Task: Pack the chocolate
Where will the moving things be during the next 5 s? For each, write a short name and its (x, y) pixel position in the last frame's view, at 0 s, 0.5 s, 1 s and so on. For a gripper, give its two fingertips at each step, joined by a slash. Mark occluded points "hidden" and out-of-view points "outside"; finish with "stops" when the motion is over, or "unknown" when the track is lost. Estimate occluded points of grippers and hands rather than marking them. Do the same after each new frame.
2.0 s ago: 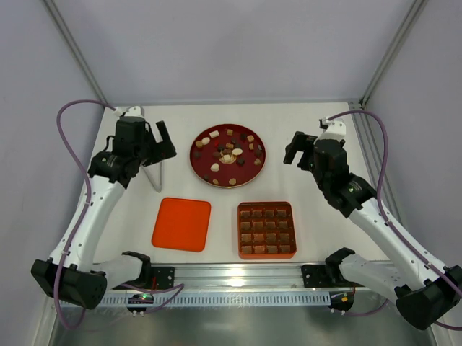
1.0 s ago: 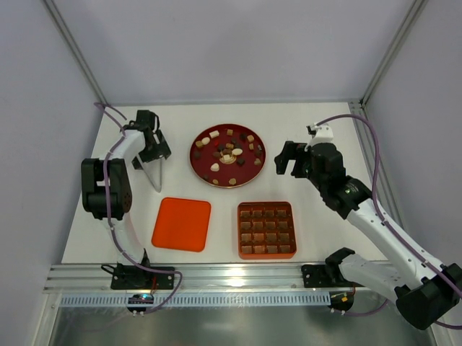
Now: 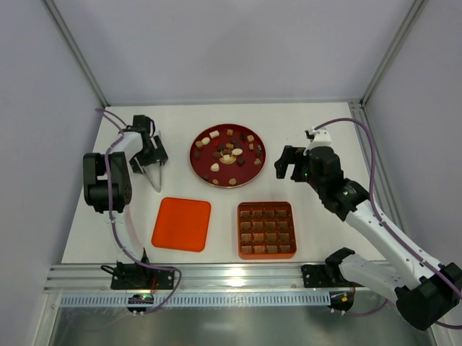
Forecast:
metal tongs: (151, 162) (151, 162) (152, 162) (156, 157) (155, 145) (160, 144) (169, 140) (196, 148) (226, 165) (231, 164) (231, 164)
robot's left gripper: (143, 173)/(163, 164) (144, 176)/(164, 168) (147, 175)/(162, 170) (154, 169)/(165, 166) (150, 159)/(162, 156) (150, 155)/(162, 151) (161, 147)/(173, 145) (188, 155)/(199, 154) (218, 170)/(228, 171) (224, 167)/(234, 169) (223, 167)/(233, 169)

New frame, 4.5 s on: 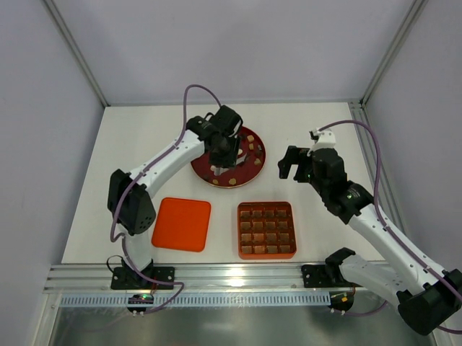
metal tongs: (232, 164) (231, 164) (231, 164) (230, 165) (230, 167) (231, 167) (231, 167) (231, 162) (231, 162) (229, 173) (226, 186)
dark square chocolate: (241, 161) (241, 161) (241, 161) (241, 161) (241, 161) (241, 161) (241, 161) (240, 158) (241, 158) (243, 168) (245, 180)
robot's left gripper: (224, 167)/(234, 169) (223, 167)/(233, 169) (224, 168)/(233, 170) (224, 169)/(233, 171) (225, 172)/(233, 174) (225, 171)/(234, 173) (226, 172)/(234, 174) (227, 168)/(234, 170) (227, 167)/(233, 168) (226, 170)/(232, 172) (220, 189)/(226, 191)

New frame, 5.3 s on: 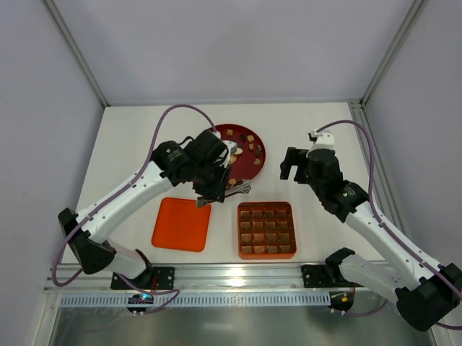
metal tongs: (225, 194) (225, 203) (225, 212) (225, 212) (225, 211) (231, 186) (216, 164) (218, 160) stops
dark square chocolate: (246, 187) (246, 198) (246, 209) (245, 213) stops
robot's left gripper: (217, 198)/(223, 200) (217, 215)/(223, 217) (219, 217)/(225, 219) (218, 216)/(224, 219) (217, 215)/(224, 219) (222, 192)/(230, 195) (208, 168)/(217, 170) (211, 164)/(220, 166) (212, 166)/(222, 168) stops

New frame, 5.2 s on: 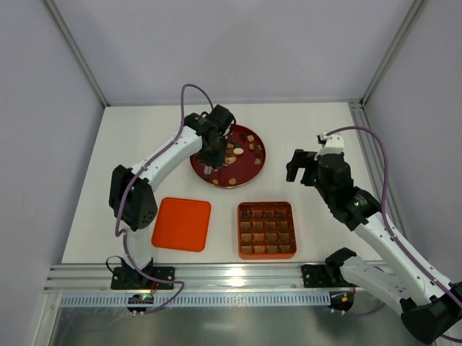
metal tongs: (218, 161) (218, 162) (224, 171) (236, 193) (240, 209) (242, 213) (239, 202) (227, 172) (221, 157) (220, 150) (220, 152)
white square chocolate: hidden hidden (238, 165) (254, 187) (258, 204) (259, 210) stops
robot's left gripper: (212, 168)/(218, 169) (211, 166)/(218, 168) (217, 173)/(224, 175) (230, 199)/(236, 202) (233, 214)/(239, 217) (234, 216)/(242, 220) (234, 215)/(242, 219) (222, 183)/(232, 186) (211, 153)/(221, 155) stops

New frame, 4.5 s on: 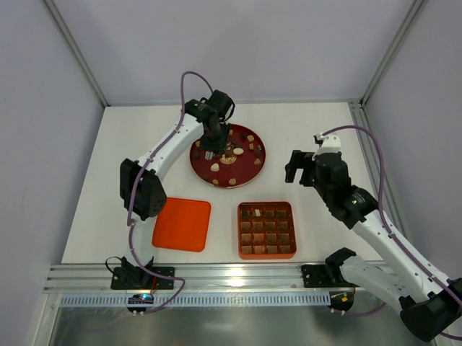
metal tongs: (220, 149) (220, 152) (221, 155) (221, 157) (221, 158) (220, 156) (220, 155) (220, 157) (220, 158) (220, 158) (225, 168)
small dark chocolate: (238, 146) (238, 146) (238, 146) (238, 146) (237, 148) (234, 161) (232, 159) (232, 159) (230, 158) (232, 156) (241, 163)
robot's left gripper: (212, 154)/(221, 155) (213, 155)/(223, 157) (213, 160)/(223, 162) (213, 163)/(222, 165) (214, 164)/(223, 166) (213, 166)/(222, 167) (215, 162)/(223, 164) (214, 164)/(222, 166) (216, 165)/(221, 166) (215, 162)/(220, 163) (219, 172)/(224, 173)

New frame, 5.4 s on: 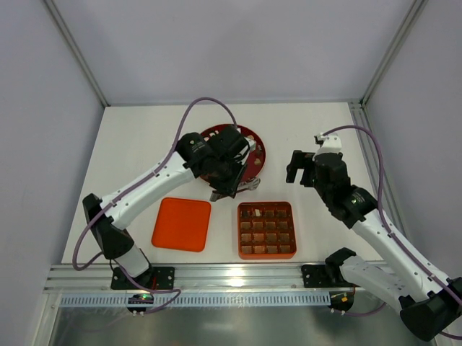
metal tongs: (236, 190) (251, 207) (254, 209) (253, 211) (252, 212) (250, 193) (234, 160) (224, 146) (227, 148) (230, 151) (230, 152)
small dark chocolate: (255, 185) (272, 202) (273, 206) (271, 209) (270, 211) stops
robot's left gripper: (229, 193)/(234, 196) (244, 211)/(250, 214) (248, 213)/(253, 216) (245, 216)/(250, 219) (244, 215)/(251, 220) (246, 207)/(254, 212) (219, 152)/(229, 154) (218, 151)/(228, 152) (221, 153)/(231, 154) (223, 157)/(233, 158) (224, 158)/(233, 159)

